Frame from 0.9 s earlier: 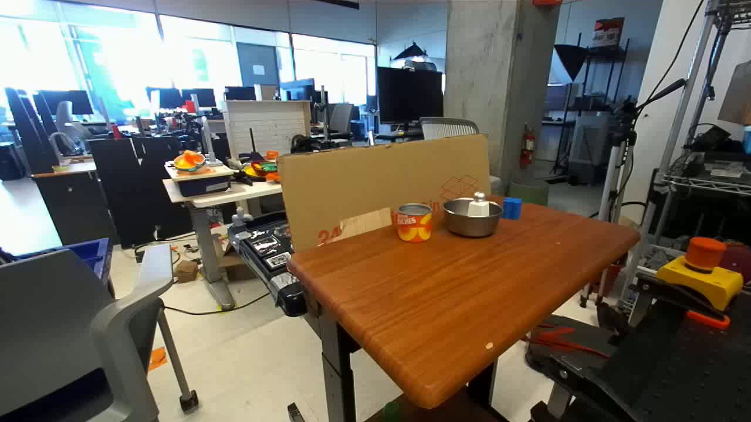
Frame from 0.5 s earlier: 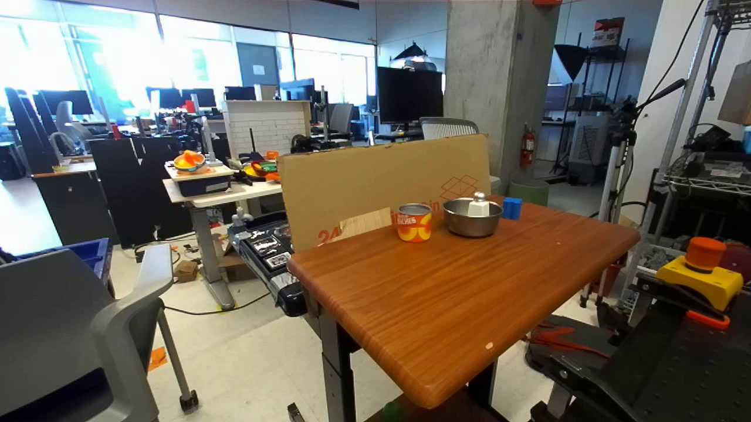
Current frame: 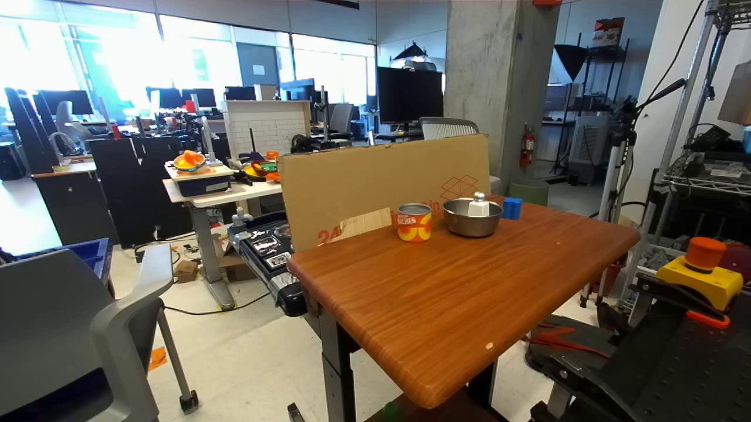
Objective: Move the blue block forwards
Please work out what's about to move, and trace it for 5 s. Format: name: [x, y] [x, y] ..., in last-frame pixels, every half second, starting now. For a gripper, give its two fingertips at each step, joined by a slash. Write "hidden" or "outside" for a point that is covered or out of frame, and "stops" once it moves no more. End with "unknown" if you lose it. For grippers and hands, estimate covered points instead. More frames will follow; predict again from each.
blue block: [512, 209] [512, 209] [512, 209] [512, 209] [512, 209] [512, 209] [512, 209] [517, 203] [534, 187] [551, 170] [584, 205]
gripper: outside outside [670, 97]/[622, 89] [597, 141]/[552, 137] [559, 165]/[515, 162] [543, 185]/[501, 183] [538, 200]/[496, 198] [522, 210]/[500, 209] [522, 179]/[503, 177] [557, 168]/[537, 168] [604, 211]/[588, 218]

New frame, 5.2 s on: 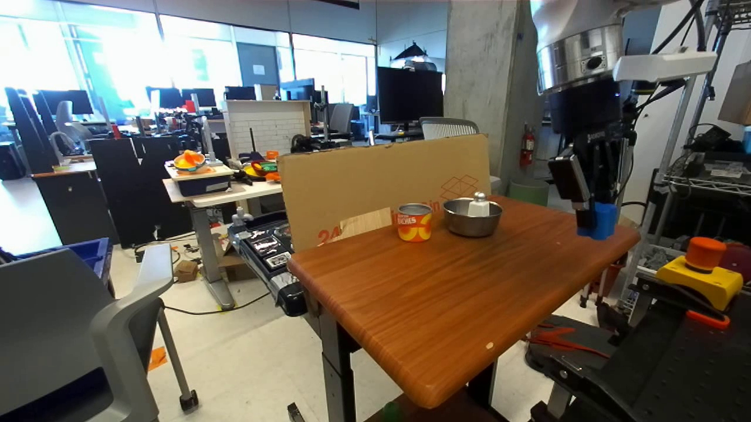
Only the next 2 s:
blue block: [597, 220] [569, 227] [541, 233] [530, 236] [530, 237]
gripper: [603, 218]/[589, 226] [586, 222]/[573, 231] [539, 232]/[525, 240] [539, 232]/[522, 242] [557, 203]/[527, 218]

